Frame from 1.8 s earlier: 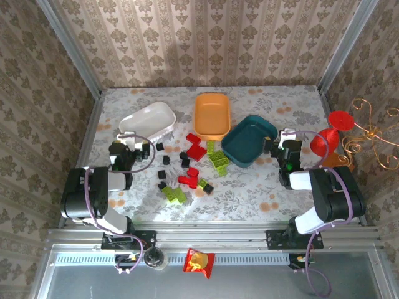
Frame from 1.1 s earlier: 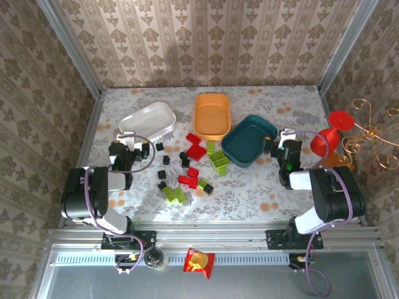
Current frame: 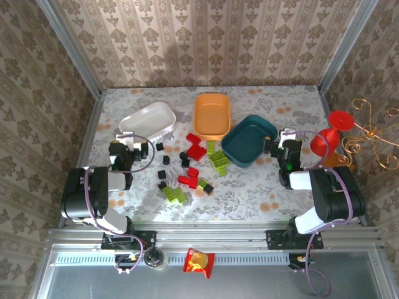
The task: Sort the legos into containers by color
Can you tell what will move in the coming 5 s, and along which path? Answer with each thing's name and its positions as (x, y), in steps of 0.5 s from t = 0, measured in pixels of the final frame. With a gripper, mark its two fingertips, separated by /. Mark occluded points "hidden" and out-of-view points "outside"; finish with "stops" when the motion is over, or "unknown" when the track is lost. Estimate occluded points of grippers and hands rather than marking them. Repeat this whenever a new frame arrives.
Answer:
red plastic goblet: (331, 133) (331, 133) (331, 133) (331, 145) (333, 145) (343, 149) (349, 152) stops
robot's left gripper: (121, 141)/(143, 141) (112, 136)/(135, 134) (105, 130)/(128, 123) (106, 132)/(116, 121) (117, 125)/(129, 116) (135, 124)/(151, 119) (154, 148)/(171, 148) (150, 168)/(168, 167) stops
robot's right gripper: (269, 138)/(291, 139) (270, 137)/(292, 139) (274, 124)/(297, 128) (276, 123)/(294, 135) (255, 127)/(276, 133) (233, 129)/(254, 128) (200, 164)/(217, 154) (203, 196)/(217, 184) (206, 195)/(217, 186) (204, 194)/(211, 187) (207, 192)/(212, 187)

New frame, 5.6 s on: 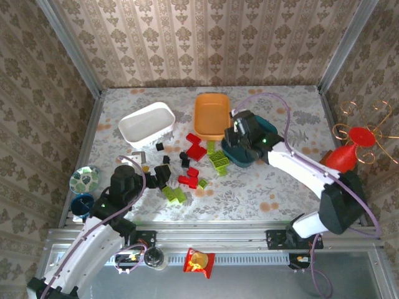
small black lego: (231, 140) hidden hidden hidden hidden (238, 145) stops
small black lego: (160, 147) (160, 147) (160, 147) hidden hidden hidden hidden hidden (255, 140) stops
robot's left gripper: (149, 167)/(167, 166) (149, 165)/(166, 163) (144, 160)/(158, 155) (149, 150)/(163, 148) (154, 147)/(164, 146) (160, 144)/(165, 144) (225, 120)/(230, 123) (240, 133)/(245, 135) (207, 121)/(221, 123) (155, 136)/(176, 138) (140, 153)/(161, 153)
robot's right gripper: (229, 133)/(235, 131) (234, 140)/(245, 140) (228, 133)/(244, 133) (222, 137)/(239, 136) (223, 135)/(240, 134) (226, 135)/(243, 134) (251, 141)/(268, 143) (262, 143)/(280, 146) (231, 162)/(247, 159) (203, 197)/(214, 187) (199, 190)/(208, 182)

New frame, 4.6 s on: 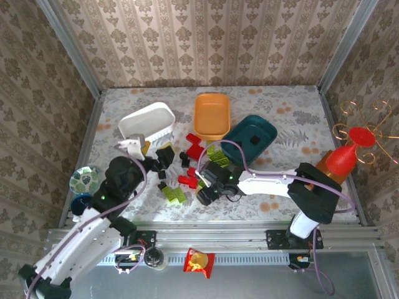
small green lego: (203, 184) hidden hidden hidden hidden hidden (206, 128) stops
robot's left gripper: (150, 142)/(170, 144) (141, 154)/(161, 154) (141, 155)/(162, 155) (144, 156)/(165, 156) (146, 162)/(166, 161) (149, 169)/(167, 168) (158, 182)/(173, 183) (158, 184)/(169, 182) (159, 184)/(169, 183) (161, 186)/(168, 186) (190, 151)/(196, 151)
robot's right gripper: (202, 197)/(213, 187) (200, 190)/(208, 181) (205, 188)/(210, 184) (209, 140)/(215, 138) (205, 120)/(213, 118) (204, 119)/(218, 117) (210, 141)/(225, 138) (211, 136)/(226, 133) (214, 137)/(228, 134) (215, 139)/(230, 136) (237, 138)/(253, 137)

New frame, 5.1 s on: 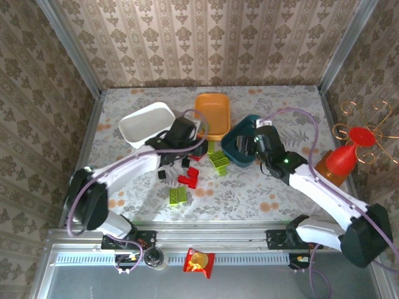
robot's left gripper: (199, 144)/(205, 145) (243, 133)/(248, 135) (223, 133)/(235, 135) (174, 152)/(194, 157) (159, 182)/(176, 184) (168, 196)/(181, 198) (163, 195)/(173, 195) (162, 197)/(171, 197) (174, 155)/(181, 155) (208, 117)/(214, 117) (207, 114)/(221, 116)
robot's right gripper: (242, 138)/(258, 138) (261, 139)/(278, 141) (255, 142)/(273, 143) (209, 172)/(224, 165) (203, 188)/(216, 179) (208, 181)/(223, 173) (212, 178)/(226, 170) (212, 176)/(227, 169) (222, 172)/(237, 167) (227, 175)/(242, 171) (224, 179)/(240, 175)

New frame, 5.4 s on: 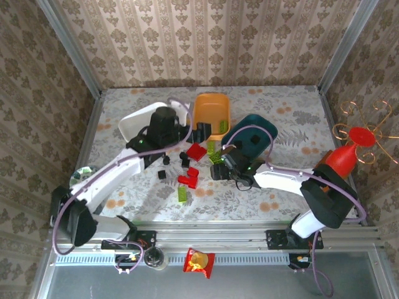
small green lego: hidden hidden hidden (209, 174) hidden hidden hidden (216, 132) stops
upturned green lego: (221, 163) (221, 163) (221, 163) hidden (223, 162) (223, 162) (223, 161) (225, 164) (227, 168) (223, 163) hidden
robot's left gripper: (192, 121)/(210, 125) (174, 145)/(192, 149) (167, 152)/(187, 154) (161, 151)/(180, 152) (158, 151)/(177, 152) (169, 164)/(187, 167) (204, 164)/(217, 172) (215, 160)/(224, 172) (216, 159)/(224, 172) (207, 163)/(217, 175) (179, 162)/(198, 176)
robot's right gripper: (215, 171)/(231, 168) (216, 172)/(228, 170) (214, 178)/(219, 177) (206, 173)/(210, 173) (200, 123)/(207, 122) (201, 120)/(216, 117) (226, 133)/(243, 132) (237, 138)/(253, 139) (241, 134)/(258, 136) (230, 160)/(245, 159) (212, 174)/(226, 169)

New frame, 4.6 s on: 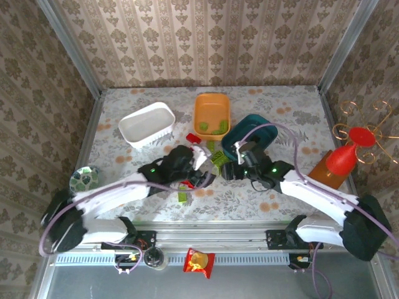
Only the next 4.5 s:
lime green lego: (219, 169) hidden hidden hidden hidden hidden hidden (208, 128) stops
robot's left gripper: (200, 160)/(213, 174) (178, 163)/(196, 177) (174, 165)/(193, 178) (173, 164)/(192, 177) (173, 164)/(192, 177) (168, 163)/(188, 174) (162, 163)/(181, 170) (154, 168)/(166, 167) (154, 178)/(168, 176) (159, 174)/(166, 173)
robot's right gripper: (224, 169)/(238, 166) (213, 174)/(226, 169) (213, 194)/(227, 187) (218, 177)/(239, 173) (218, 170)/(231, 169) (217, 156)/(230, 155) (204, 118)/(215, 119) (204, 117)/(223, 118) (213, 131)/(232, 132) (216, 131)/(236, 131)

